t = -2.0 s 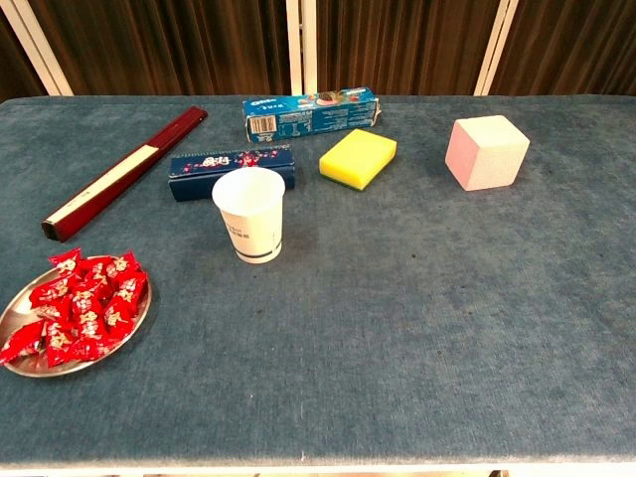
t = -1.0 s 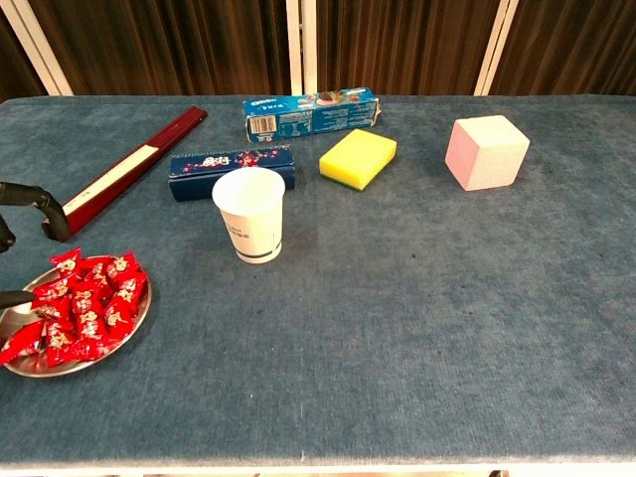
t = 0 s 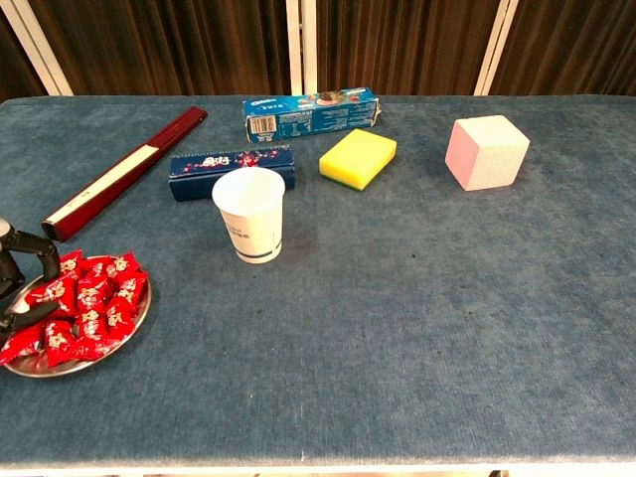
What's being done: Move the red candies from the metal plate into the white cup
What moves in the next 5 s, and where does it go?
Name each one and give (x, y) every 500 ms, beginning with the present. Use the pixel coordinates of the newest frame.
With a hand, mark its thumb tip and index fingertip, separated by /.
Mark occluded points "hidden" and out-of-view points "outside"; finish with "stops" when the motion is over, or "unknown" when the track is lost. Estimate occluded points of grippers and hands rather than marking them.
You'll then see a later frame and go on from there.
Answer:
red candy: (54, 293) (67, 221) (198, 170) hidden hidden hidden hidden hidden hidden hidden hidden
red candy: (70, 266) (69, 271) (69, 271) (69, 271) (69, 271) (66, 269) (60, 263) (71, 236) (217, 161) (256, 205) (258, 206)
robot hand: (58, 305)/(51, 278) (77, 228)/(74, 208) (206, 179)/(204, 158) (193, 165)/(206, 117) (100, 232)/(123, 184) (74, 280)/(97, 248) (66, 276)/(77, 258) (81, 248)/(85, 237) (224, 173)/(230, 159) (238, 186)/(261, 144) (114, 176)/(137, 134)

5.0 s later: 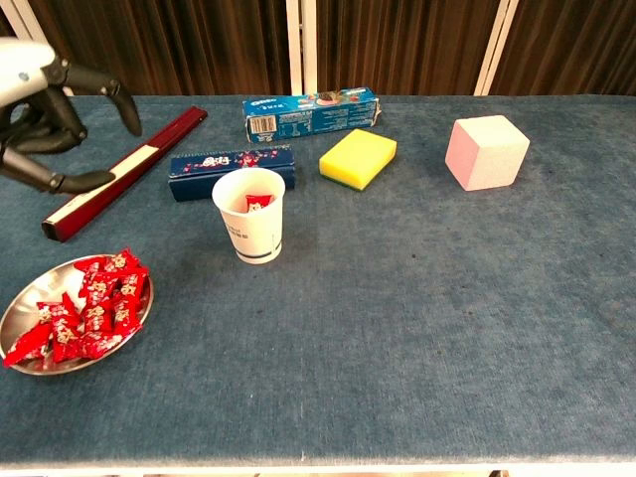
red candy: (120, 262) (120, 262) (121, 263) (119, 265) (122, 251) (143, 165) (230, 154) (237, 207) hidden hidden hidden
red candy: (28, 344) (28, 344) (28, 344) (28, 346) (29, 352) (42, 349) stops
red candy: (91, 272) (91, 272) (91, 272) (82, 274) (77, 279) stops
robot hand: (114, 176)/(137, 134) (118, 258)/(141, 231) (117, 269)/(139, 245) (113, 276)/(129, 256) (116, 258)/(127, 240) (134, 170)/(146, 148) (223, 156)/(232, 137) (186, 185)/(206, 151) (115, 226)/(139, 189) (111, 285)/(135, 254) (116, 292)/(137, 261)

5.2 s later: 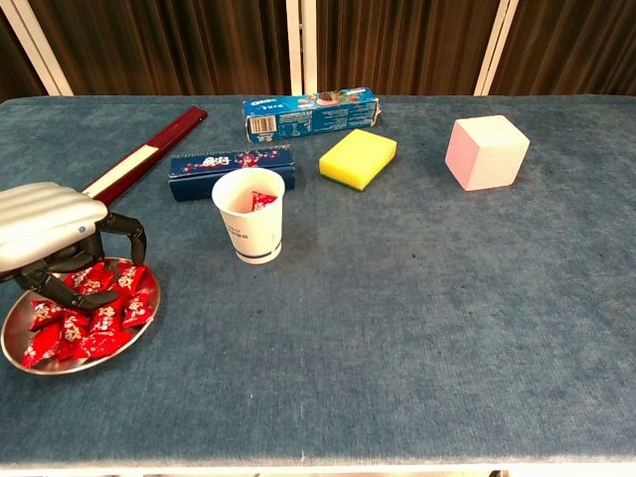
red candy: (127, 279) (121, 286) (159, 220) (209, 149) (235, 191) (246, 206) stops
red candy: (95, 283) (89, 288) (90, 289) (91, 290) (91, 290) (91, 290) (91, 290) (94, 290) (95, 294) (98, 271) (155, 188)
red candy: (49, 313) (45, 315) (47, 315) (49, 314) (49, 314) (49, 314) (49, 314) (40, 318) (35, 321) (39, 319) (43, 318)
robot hand: (118, 295)/(138, 264) (114, 299)/(129, 275) (154, 234)/(168, 209) (206, 162)/(219, 136) (230, 175)/(248, 144) (178, 186)/(206, 144) (101, 258)/(133, 223) (75, 303)/(106, 271) (81, 309)/(106, 283) (86, 281)/(107, 261) (143, 198)/(163, 177)

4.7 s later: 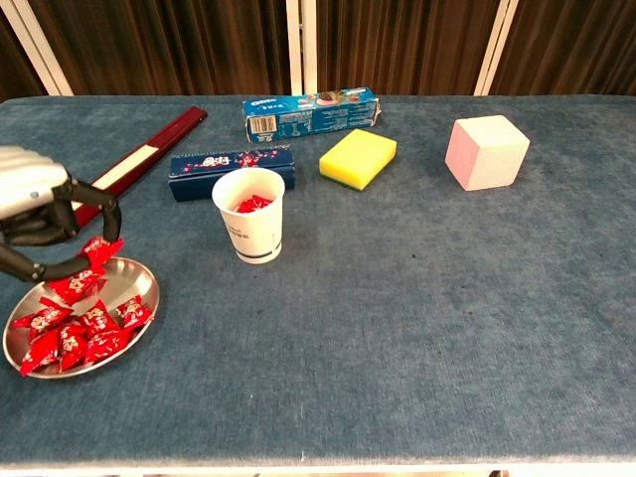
red candy: (100, 251) (191, 145) (233, 161) hidden hidden hidden hidden hidden hidden hidden hidden
red candy: (43, 318) (43, 318) (43, 318) (43, 318) (43, 318) (43, 318) (43, 319) (58, 287) (136, 204) (231, 167) (248, 192)
robot hand: (88, 261)/(110, 241) (180, 156)/(198, 135) (212, 174)/(225, 151) (146, 184)/(170, 139) (30, 272)/(65, 223) (17, 330)/(54, 285) (31, 335)/(57, 303) (54, 300)/(71, 275) (131, 214)/(145, 191) (220, 169)/(236, 141) (200, 175)/(229, 133)

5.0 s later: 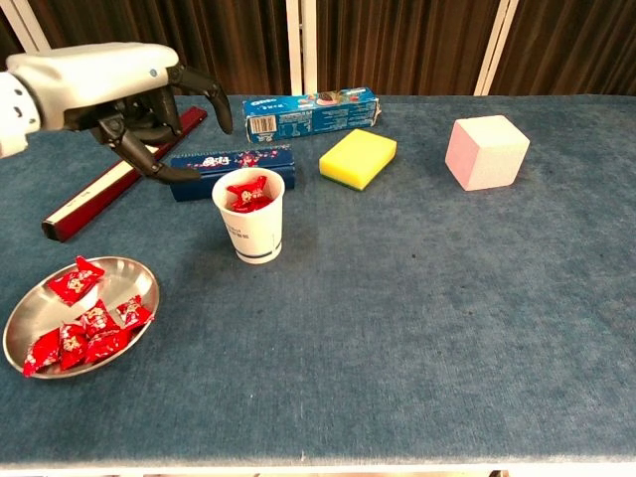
red candy: (97, 320) (97, 320) (97, 320) (97, 322) (98, 327) (111, 259) (183, 171) (241, 168) (257, 192) stops
red candy: (73, 345) (73, 345) (73, 345) (71, 347) (70, 351) (85, 282) (160, 196) (220, 185) (236, 201) stops
red candy: (43, 353) (43, 353) (43, 353) (39, 355) (35, 353) (51, 337) (64, 328) stops
robot hand: (200, 175)/(229, 133) (71, 241)/(101, 202) (71, 320)/(105, 283) (77, 328)/(104, 302) (83, 333)/(100, 316) (95, 263)/(109, 248) (167, 174)/(179, 161) (220, 161)/(235, 137) (170, 179)/(195, 140) (43, 267)/(78, 220) (44, 336)/(80, 287)

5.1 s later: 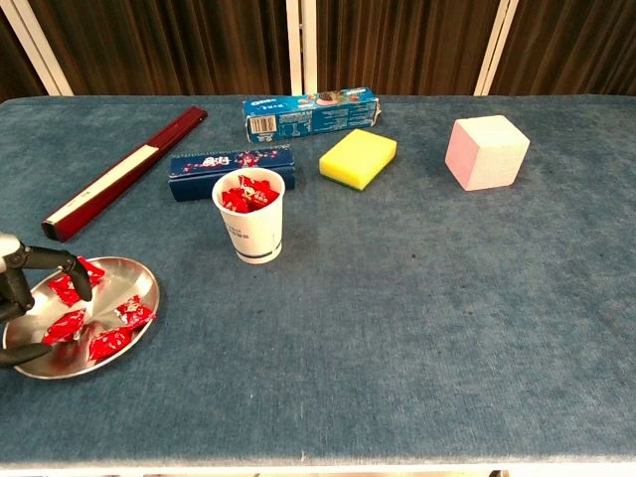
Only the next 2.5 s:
red candy: (64, 328) (57, 327) (48, 317) (99, 206) (192, 180) (229, 179)
robot hand: (51, 348)/(86, 299) (53, 351)/(82, 306) (51, 326)/(64, 309) (103, 217)/(116, 197) (198, 189)/(207, 174) (239, 192)/(250, 166)

